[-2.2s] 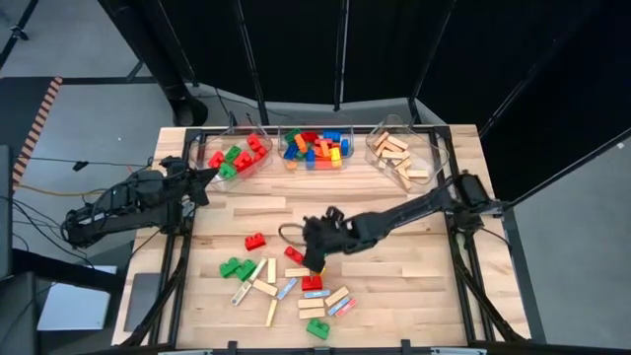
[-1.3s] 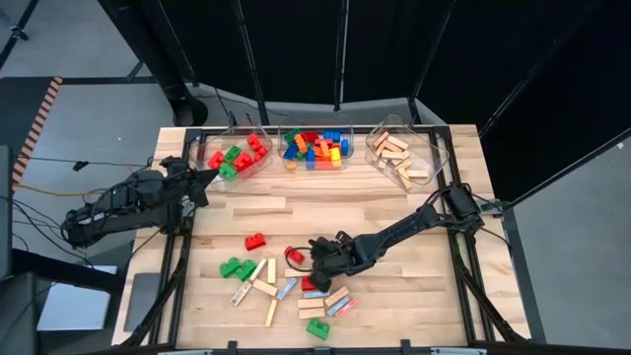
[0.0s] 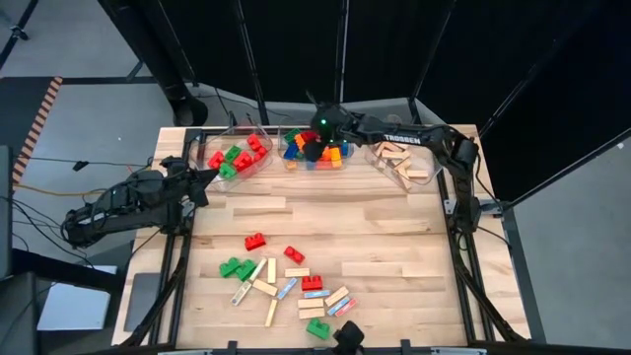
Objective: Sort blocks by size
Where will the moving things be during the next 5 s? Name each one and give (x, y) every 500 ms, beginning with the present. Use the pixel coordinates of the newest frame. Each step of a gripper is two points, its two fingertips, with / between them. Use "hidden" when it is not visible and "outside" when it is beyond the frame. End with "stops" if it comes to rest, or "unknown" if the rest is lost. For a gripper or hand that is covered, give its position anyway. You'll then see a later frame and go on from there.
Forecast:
large red block: (294, 254) (294, 254) (294, 254) (294, 254) hidden hidden hidden hidden hidden (239, 139) (239, 139)
robot's right gripper: (308, 145)/(319, 136) (289, 217)/(293, 202) (286, 248)/(292, 231) (282, 262)/(288, 245) (289, 261)/(293, 252) (297, 218)/(300, 213) (269, 143)/(273, 139) (237, 128)/(241, 124) (230, 152)/(234, 142) (244, 238)/(238, 223) (252, 242)/(249, 227)

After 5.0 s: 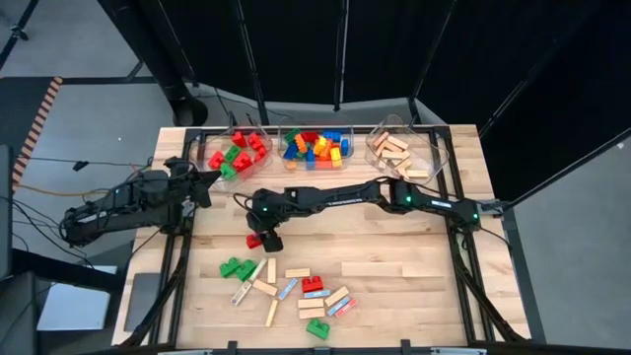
large red block: (255, 241) (255, 242) (251, 225) (252, 226) (251, 226) (248, 197) (249, 149) (253, 145) (251, 151) stops
robot's right gripper: (252, 242)/(249, 227) (254, 243)/(251, 229) (239, 226)/(239, 210) (246, 231)/(246, 215) (256, 233)/(256, 223) (234, 205)/(236, 195) (242, 148)/(247, 141) (236, 151)/(246, 138) (248, 256)/(240, 239) (245, 270)/(236, 254) (250, 272)/(242, 257)

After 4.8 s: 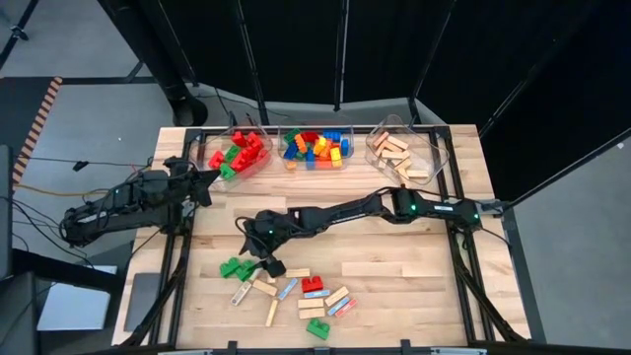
large green block: (246, 269) (246, 269) (246, 269) (252, 265) (241, 227) (239, 201) (240, 179) (242, 162) stops
plain wooden block: (265, 287) (265, 287) (266, 288) (276, 293) stops
robot's left gripper: (220, 172)/(220, 172) (220, 172)/(220, 172) (220, 171)/(220, 171) (220, 171)/(220, 171) (220, 171)/(220, 171) (220, 171)/(220, 171) (220, 171)/(220, 171) (224, 180)/(224, 180) (226, 203)/(226, 203) (228, 209)/(228, 209) (225, 203)/(225, 203)
robot's right gripper: (247, 272)/(239, 256) (250, 271)/(243, 257) (250, 276)/(243, 261) (255, 268)/(253, 263) (243, 231)/(243, 230) (245, 157)/(245, 156) (246, 151)/(251, 139) (244, 222)/(241, 204) (242, 240)/(240, 230) (225, 245)/(225, 245) (222, 265)/(222, 263)

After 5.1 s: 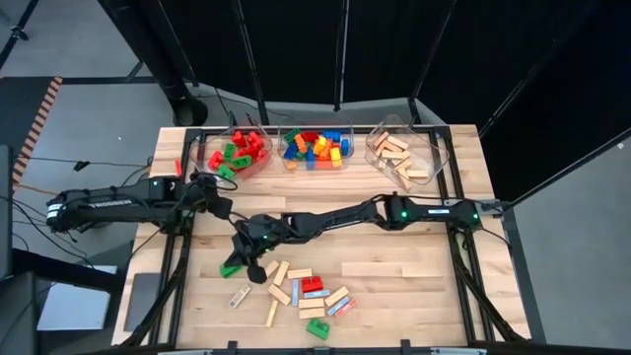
large green block: (230, 267) (230, 267) (230, 267) (228, 273) (225, 278) (225, 279) (225, 279) (225, 277) (230, 272) (253, 261) (285, 244)
robot's left gripper: (224, 203)/(224, 203) (223, 201)/(223, 201) (222, 197)/(222, 197) (222, 196)/(222, 196) (225, 206)/(225, 206) (228, 220)/(228, 220) (215, 264)/(215, 264) (205, 291)/(205, 291) (216, 289)/(216, 289) (242, 275)/(242, 275) (280, 247)/(280, 247)
robot's right gripper: (224, 267)/(224, 265) (230, 272)/(227, 255) (234, 273)/(230, 256) (239, 276)/(235, 261) (244, 229)/(241, 214) (318, 178)/(317, 166) (350, 154)/(350, 153) stops

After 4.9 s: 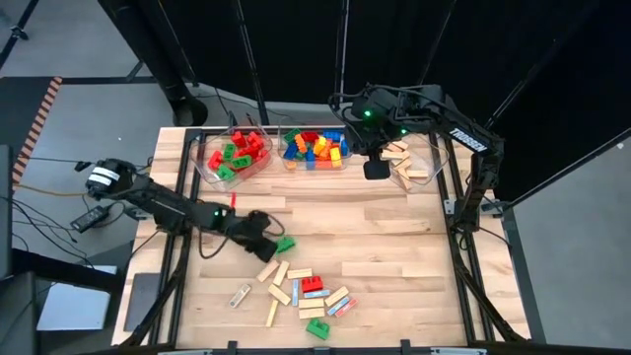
large green block: (284, 245) (290, 240) (297, 236) (301, 234) (301, 234) (298, 232) (290, 216) (267, 156) (257, 137) (260, 146) (263, 150)
robot's left gripper: (273, 253)/(273, 253) (289, 238)/(289, 238) (257, 197)/(257, 197) (247, 185)/(247, 185) (223, 160)/(223, 160) (212, 155)/(212, 155) (212, 155)/(212, 155) (211, 153)/(211, 153) (210, 152)/(210, 152) (218, 169)/(218, 169) (228, 242)/(228, 242)
robot's right gripper: (351, 152)/(351, 152) (328, 178)/(326, 171) (303, 210)/(298, 193) (294, 239)/(286, 224) (300, 245)/(291, 230) (305, 239)/(298, 227) (290, 222)/(287, 213) (259, 142)/(262, 131) (250, 137)/(255, 128) (251, 143)/(259, 121) (338, 69)/(345, 57)

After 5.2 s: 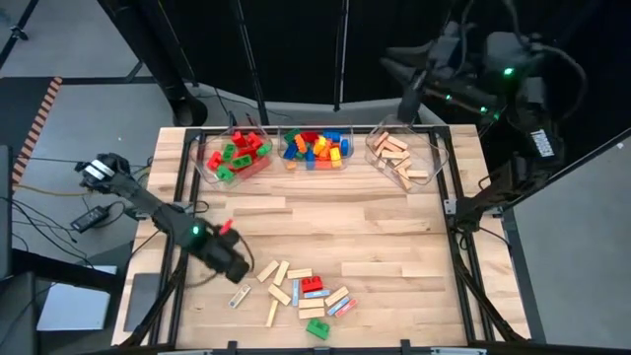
large red block: (312, 284) (312, 284) (316, 284) (323, 285) (323, 285) (323, 285) (325, 284) (333, 278) (346, 268) stops
printed wooden block: (240, 295) (240, 295) hidden hidden (317, 261) (317, 261) (317, 261) (320, 260) (317, 256) stops
plain wooden block: (267, 270) (268, 270) (268, 269) hidden (293, 233) (293, 233) (293, 233) (292, 225) (291, 194) (290, 186) (290, 186)
plain wooden block: (281, 272) (281, 272) (291, 255) (310, 214) (321, 176) stops
plain wooden block: (279, 294) (279, 294) (288, 291) (301, 287) (301, 287) (301, 287) (301, 285) hidden (300, 286) hidden (300, 286)
plain wooden block: (271, 313) (271, 313) (273, 313) (275, 315) (275, 315) hidden (292, 318) (304, 311) (304, 311) (304, 311) hidden
blue-faced wooden block: (295, 292) (295, 292) (298, 293) (302, 295) (302, 295) (302, 295) (305, 293) (322, 264) (351, 214) (359, 199) (359, 199)
plain wooden block: (299, 273) (299, 273) (307, 272) (320, 269) (320, 269) (320, 269) (320, 269) (334, 258) (343, 248) stops
blue-faced wooden block: (317, 294) (317, 294) (317, 294) (318, 295) (318, 295) (318, 295) (318, 295) (326, 292) (334, 287) stops
plain wooden block: (311, 303) (311, 303) (311, 303) (313, 304) (313, 304) (313, 304) (314, 304) (328, 302) stops
plain wooden block: (336, 296) (336, 296) (337, 296) (338, 296) (338, 296) (338, 296) (338, 296) (352, 289) (360, 286) stops
robot's left gripper: (227, 264)/(227, 264) (234, 298)/(234, 298) (277, 282)/(277, 282) (316, 248)/(316, 248) (270, 259)/(270, 259) (263, 318)/(263, 318) (289, 308)/(289, 308) (319, 284)/(319, 284) (327, 248)/(327, 248) (306, 295)/(306, 295) (318, 334)/(318, 334)
robot's right gripper: (372, 66)/(377, 56) (379, 94)/(382, 86) (384, 101)/(386, 94) (383, 109)/(385, 102) (384, 113)/(386, 106) (383, 119)/(384, 112) (385, 128)/(386, 121) (386, 132)/(386, 125) (386, 136)/(387, 129) (387, 144)/(387, 137) (387, 145)/(387, 138)

